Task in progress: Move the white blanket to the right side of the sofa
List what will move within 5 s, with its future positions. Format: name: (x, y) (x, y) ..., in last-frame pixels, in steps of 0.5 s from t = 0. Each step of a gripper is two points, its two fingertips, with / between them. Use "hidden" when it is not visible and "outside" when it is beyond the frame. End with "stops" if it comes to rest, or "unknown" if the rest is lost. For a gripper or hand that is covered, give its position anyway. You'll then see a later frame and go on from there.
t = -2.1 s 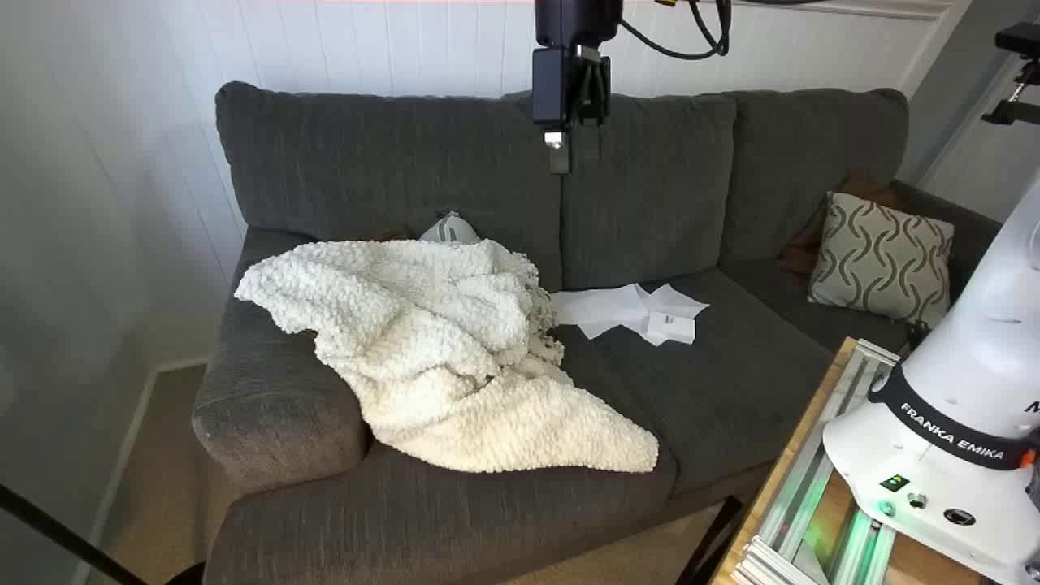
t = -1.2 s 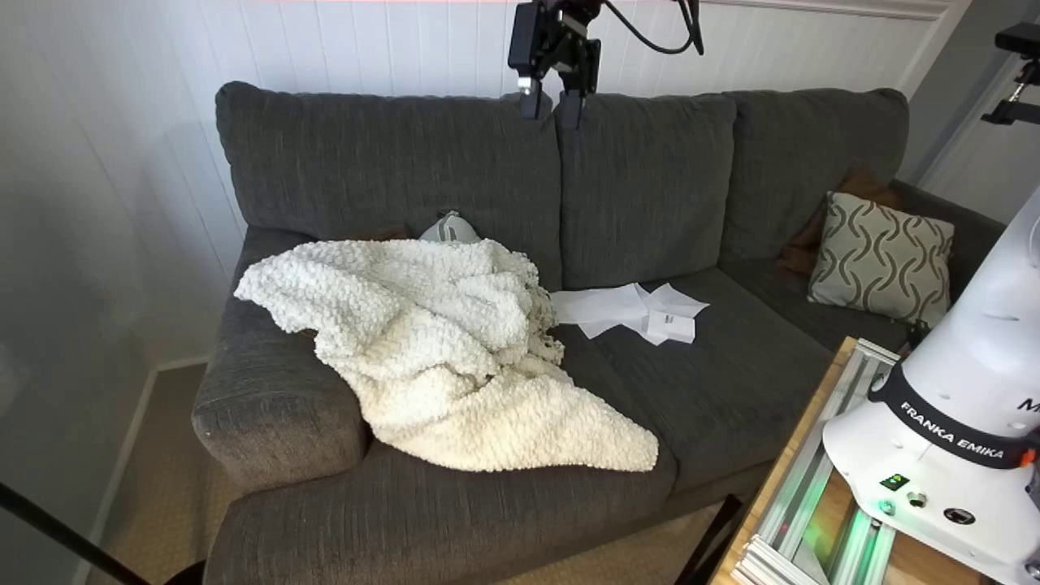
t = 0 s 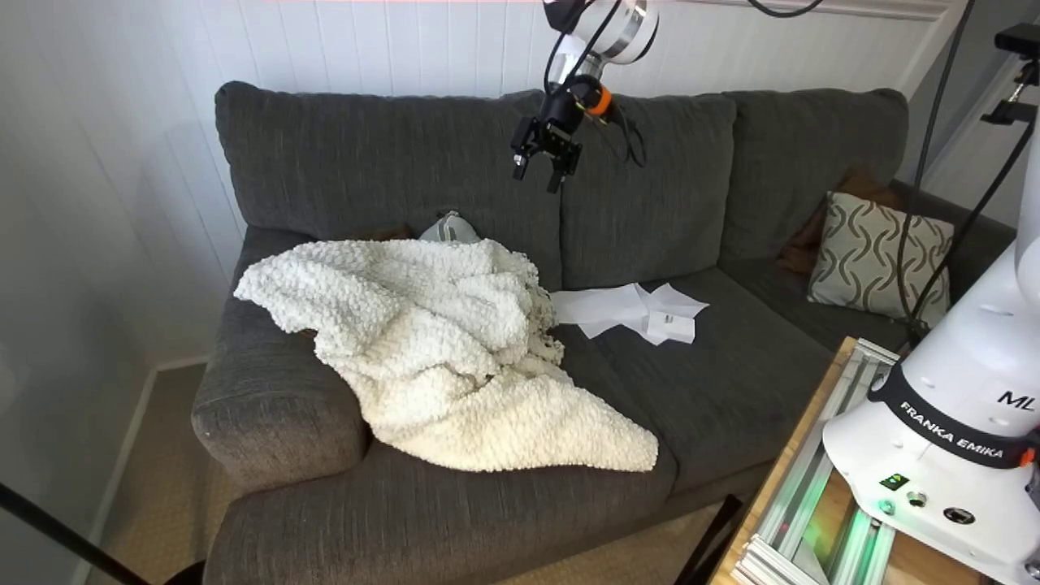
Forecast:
gripper: (552, 193)/(520, 182) (549, 195)/(518, 183) (559, 233)/(529, 224) (548, 251)/(520, 242) (533, 258)/(507, 250) (535, 264)/(508, 259) (533, 266)/(507, 261) (536, 283)/(509, 277) (525, 277)/(500, 267) (516, 274)/(502, 266) (523, 275)/(518, 274)

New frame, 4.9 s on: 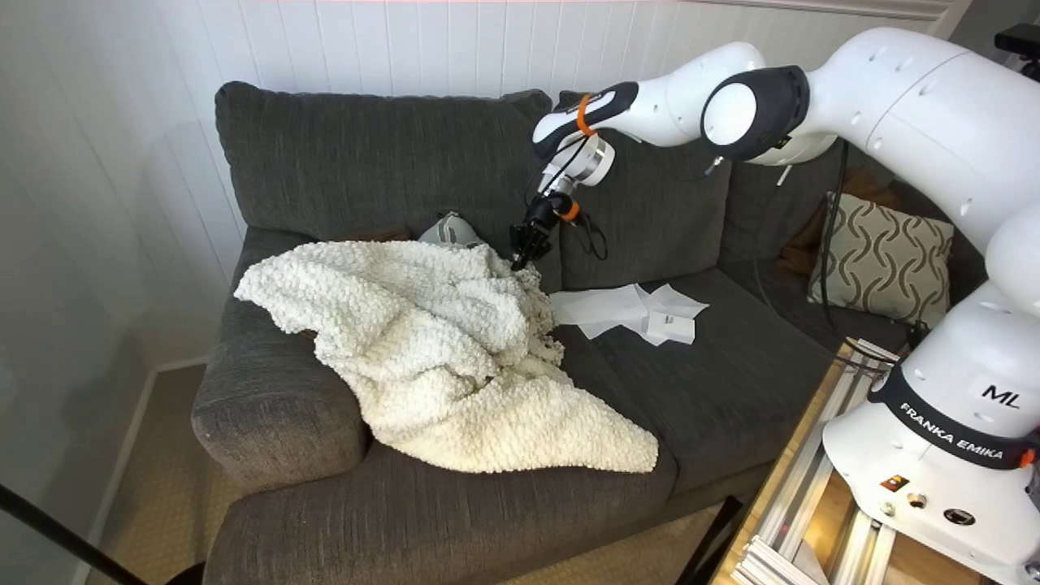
white knitted blanket: (449, 354) (449, 354) (449, 354) (449, 354) (450, 352) (456, 344) (473, 330) (497, 325) (517, 333) (520, 331) (537, 325)
gripper: (521, 274)/(517, 273) (531, 284)/(515, 279) (528, 288)/(509, 281) (523, 270)/(517, 268) (530, 246)/(530, 246) (555, 191)/(554, 190) (599, 129)/(598, 128) (681, 77)/(681, 76) (674, 83)/(674, 81) (679, 86)/(679, 85) (712, 85)/(712, 84)

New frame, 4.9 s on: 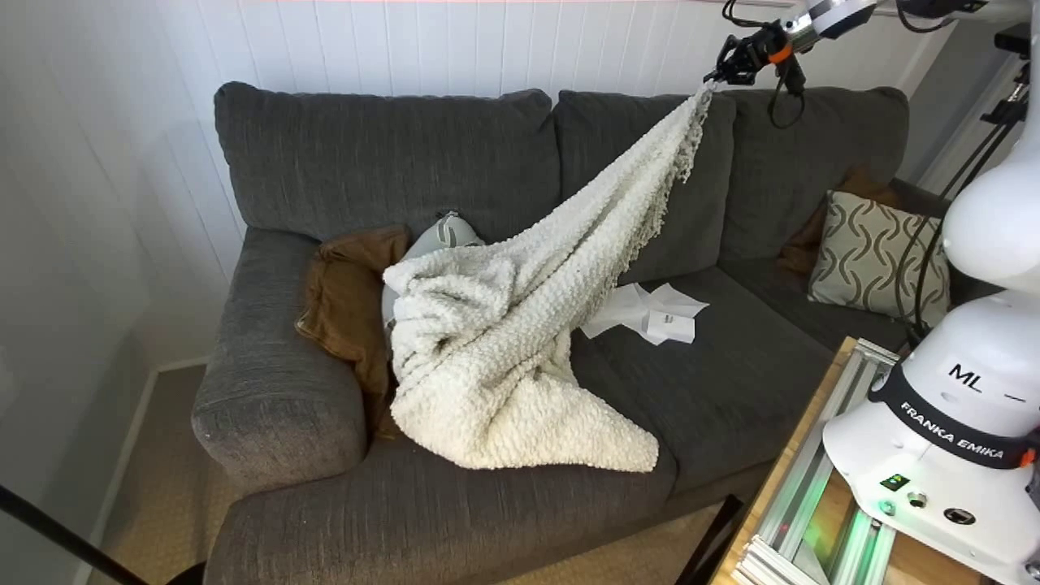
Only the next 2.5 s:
white knitted blanket: (535, 323) (551, 337) (558, 342) (549, 362) stops
gripper: (707, 85)/(706, 84) (746, 102)/(745, 101) (773, 121)/(772, 121) (780, 129)/(771, 123) (736, 147)/(710, 135) (714, 131)/(682, 123)

